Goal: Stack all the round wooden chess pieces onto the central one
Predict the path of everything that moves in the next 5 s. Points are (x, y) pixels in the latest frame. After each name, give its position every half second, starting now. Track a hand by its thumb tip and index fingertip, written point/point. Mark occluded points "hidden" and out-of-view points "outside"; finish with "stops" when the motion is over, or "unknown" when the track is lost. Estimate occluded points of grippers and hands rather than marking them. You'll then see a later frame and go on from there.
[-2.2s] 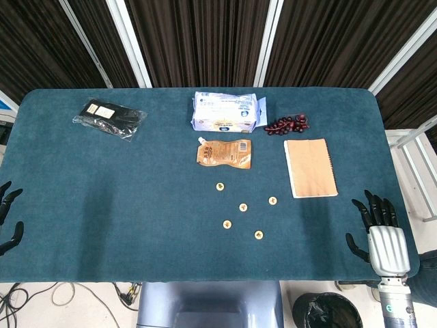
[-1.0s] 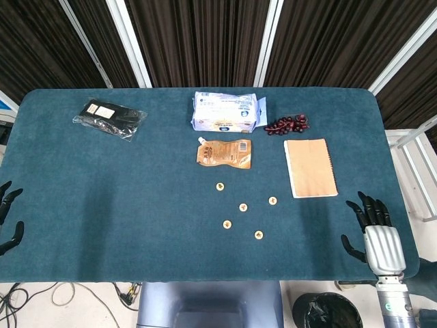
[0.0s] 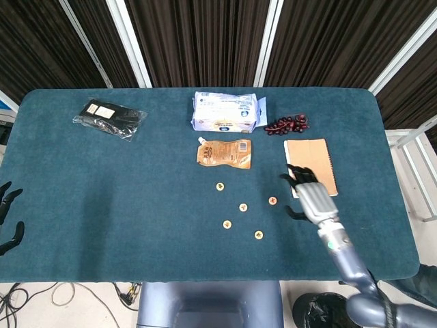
round wooden chess piece: (220, 187) (220, 187) (220, 187) (220, 187) (220, 187) (220, 187) (220, 188) (220, 188) (220, 189) (229, 196) (241, 204)
left robot hand: (20, 223)/(22, 190) (20, 222)/(20, 189) (18, 221)/(18, 188) (17, 220)/(16, 188) (15, 220)/(15, 188) stops
right robot hand: (287, 207)/(280, 176) (243, 193)/(236, 166) (220, 186)/(214, 165) (219, 191)/(215, 174) (221, 192)/(218, 180) (222, 192)/(220, 183) (221, 193)/(219, 183) (221, 193)/(218, 184) (221, 194)/(219, 185) (229, 201)/(227, 192) (241, 209)/(239, 200)

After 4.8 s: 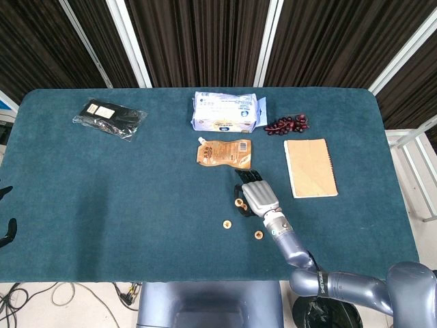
right robot hand: (240, 208)/(237, 198) (244, 211)/(241, 202) (244, 212)/(241, 203) (243, 211)/(240, 202) (243, 211)/(240, 202) (244, 211)/(241, 202) (244, 212)/(241, 202) (244, 212)/(241, 202) (245, 211)/(241, 202) (245, 210)/(241, 199) (258, 202)/(254, 188)

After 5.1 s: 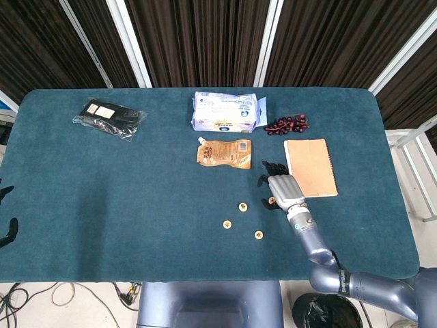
round wooden chess piece: (272, 201) (272, 201) (272, 201) (272, 201) (272, 202) (269, 201) (254, 201) (245, 203) stops
right robot hand: (263, 200)/(259, 185) (272, 205)/(268, 191) (274, 206)/(271, 193) (275, 206)/(272, 196) (274, 208)/(272, 198) (270, 207)/(268, 197) (256, 207)/(253, 197) (246, 208)/(243, 199) (245, 210)/(242, 200) stops

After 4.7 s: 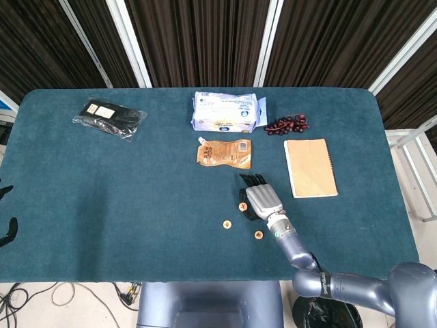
right robot hand: (244, 211)/(241, 202) (244, 211)/(241, 202) (245, 211)/(241, 202) (245, 211)/(242, 201) (246, 211)/(242, 200) (244, 214)/(238, 200) (238, 224)/(230, 207) (233, 232)/(224, 216) (230, 232)/(222, 217) (230, 230)/(223, 219) (230, 230)/(225, 220)

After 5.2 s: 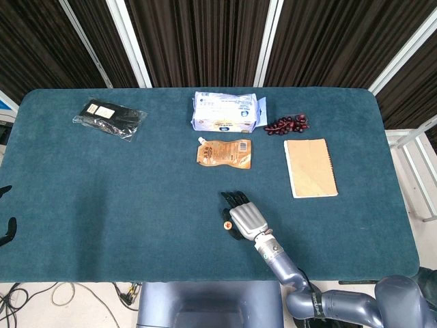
round wooden chess piece: (228, 225) (227, 225) (234, 206) (244, 202) stops
right robot hand: (230, 230)/(225, 221) (229, 230)/(224, 220) (236, 212)/(232, 202) (246, 208)/(242, 198) (246, 209)/(243, 200) (246, 210)/(243, 200) (246, 210)/(243, 200) (246, 210)/(242, 200) (246, 210)/(241, 199) (248, 210)/(242, 193) (268, 226)/(263, 207)

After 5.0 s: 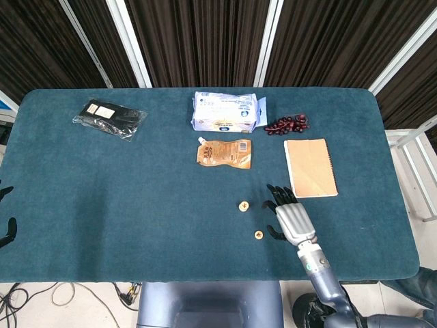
round wooden chess piece: (259, 235) (259, 235) (259, 235) (259, 235) (259, 236) (259, 236) (259, 235) (258, 223) (249, 206) (243, 203) (243, 205)
right robot hand: (268, 226)/(263, 207) (265, 243)/(259, 225) (262, 242)/(258, 227) (260, 241)/(258, 229) (259, 241)/(258, 231) (259, 241)/(258, 232) (259, 241)/(258, 231) (258, 228)/(257, 218) (249, 212)/(247, 201) (243, 209)/(241, 199) (243, 211)/(241, 200)

